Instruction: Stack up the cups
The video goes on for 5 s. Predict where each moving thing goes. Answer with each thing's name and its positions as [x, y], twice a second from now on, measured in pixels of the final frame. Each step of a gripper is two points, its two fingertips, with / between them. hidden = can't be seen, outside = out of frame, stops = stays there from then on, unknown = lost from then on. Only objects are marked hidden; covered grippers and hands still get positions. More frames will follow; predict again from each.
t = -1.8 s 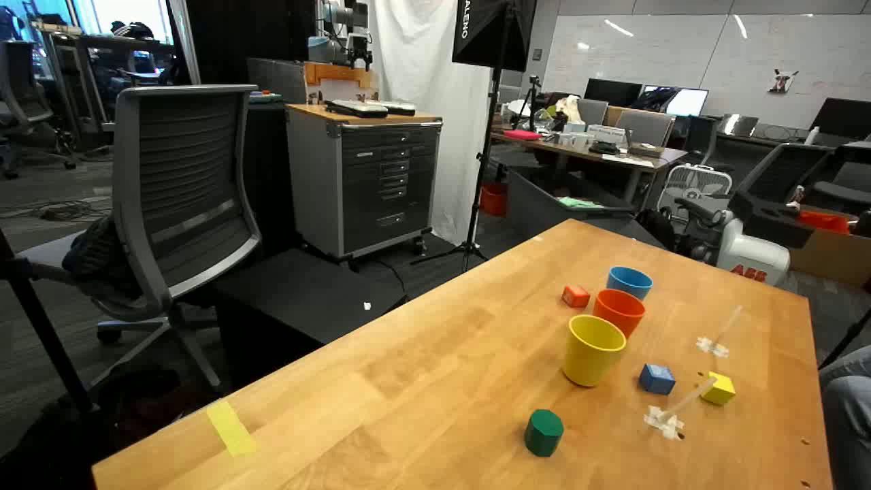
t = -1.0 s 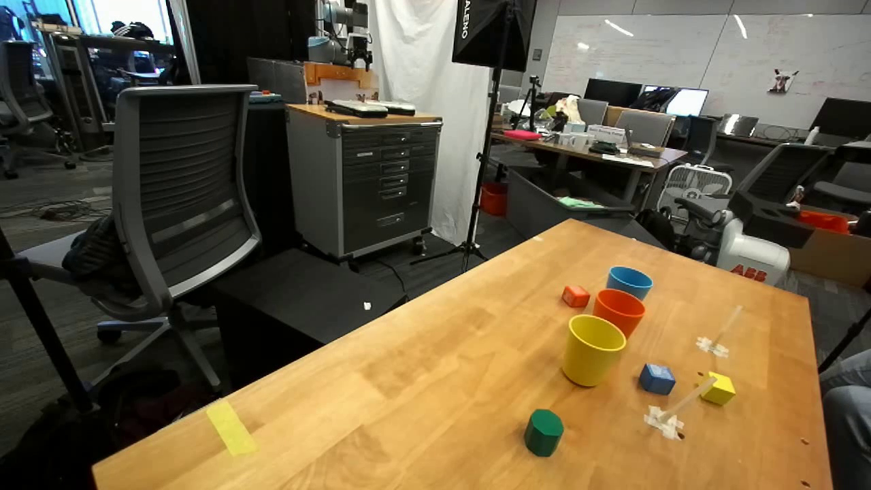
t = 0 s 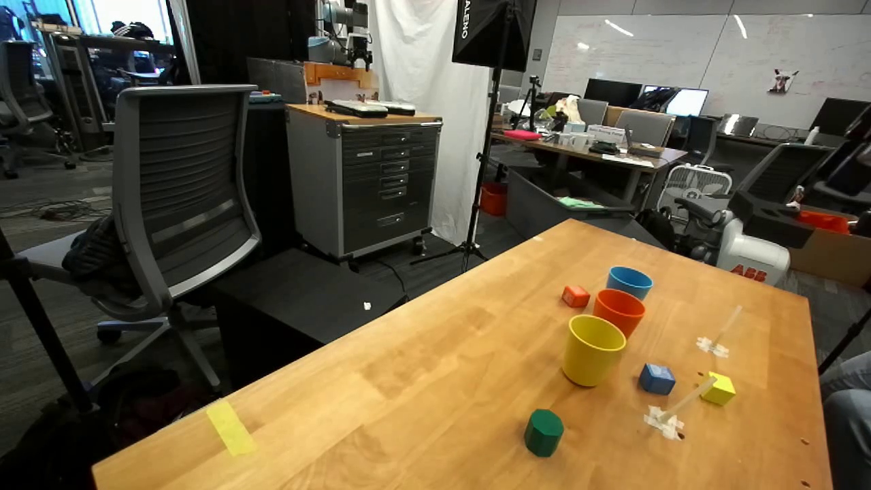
yellow cup: [592, 350] [592, 350] [592, 350] [592, 350] [592, 350] [592, 350] [592, 350] [592, 350] [592, 349] [593, 344] [607, 314]
gripper: [824, 179]/[836, 191] [744, 199]/[736, 217] [734, 205]/[724, 224] [734, 232]/[724, 252] [693, 289]/[681, 318] [636, 315]/[622, 348] [600, 328]/[586, 363] [586, 355]/[576, 380] [582, 368]/[580, 372] [582, 363]/[582, 365] [585, 328]/[584, 330]

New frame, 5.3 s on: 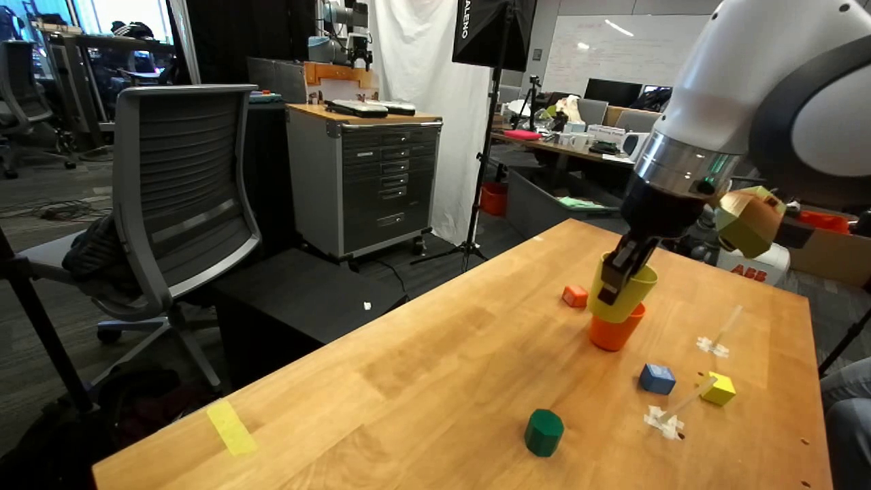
yellow cup: [621, 287] [654, 267] [662, 272] [648, 284] [638, 287] [630, 299] [622, 314] stops
gripper: [606, 300]/[605, 301] [643, 270]/[642, 271] [647, 279]/[645, 280] [631, 292]/[630, 293] [624, 292]/[622, 293] [617, 308]/[615, 309] [619, 308]/[608, 316] [622, 296]/[598, 315] [633, 266]/[604, 280] [664, 250]/[632, 256] [666, 256]/[631, 252]

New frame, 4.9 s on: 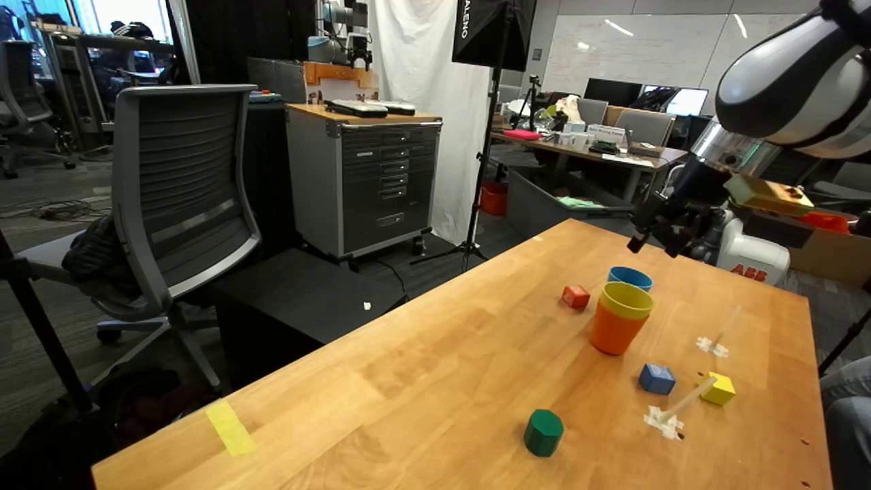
blue cup: [625, 293] [625, 293] [625, 293] [622, 292] [619, 291] [619, 290] [630, 290] [645, 265] [660, 234] [659, 228] [654, 253]
gripper: [669, 255]/[634, 252] [641, 266]/[606, 260] [624, 279]/[590, 273] [609, 289]/[593, 288] [604, 287]/[600, 287] [607, 281]/[605, 281] [622, 278]/[620, 278] [635, 254]/[633, 254] [653, 217]/[650, 217] [650, 207]/[647, 207] [643, 235]/[640, 235]

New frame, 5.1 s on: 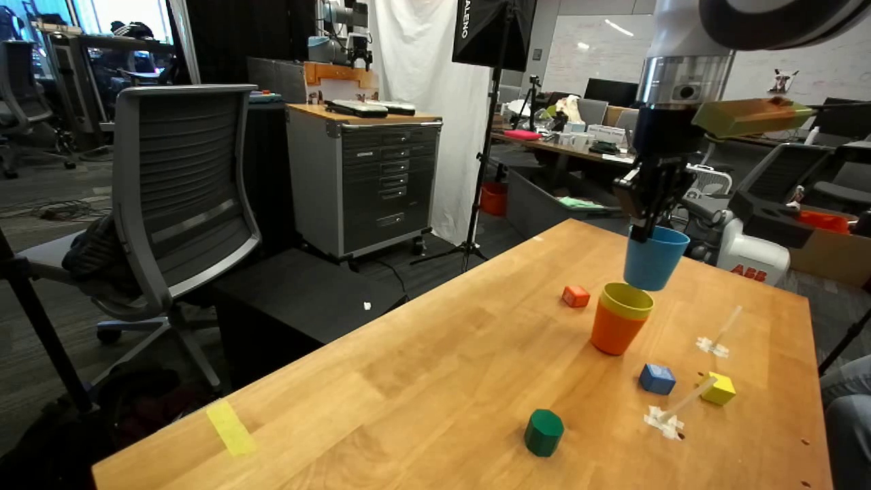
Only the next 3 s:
blue cup: [653, 257] [643, 264] [634, 273] [626, 283] [621, 293] [623, 299] [624, 303]
gripper: [642, 240]/[640, 240] [633, 250]/[630, 251] [626, 258]/[624, 259] [619, 266]/[616, 267] [612, 276]/[610, 277] [614, 278]/[604, 283] [623, 270]/[595, 284]

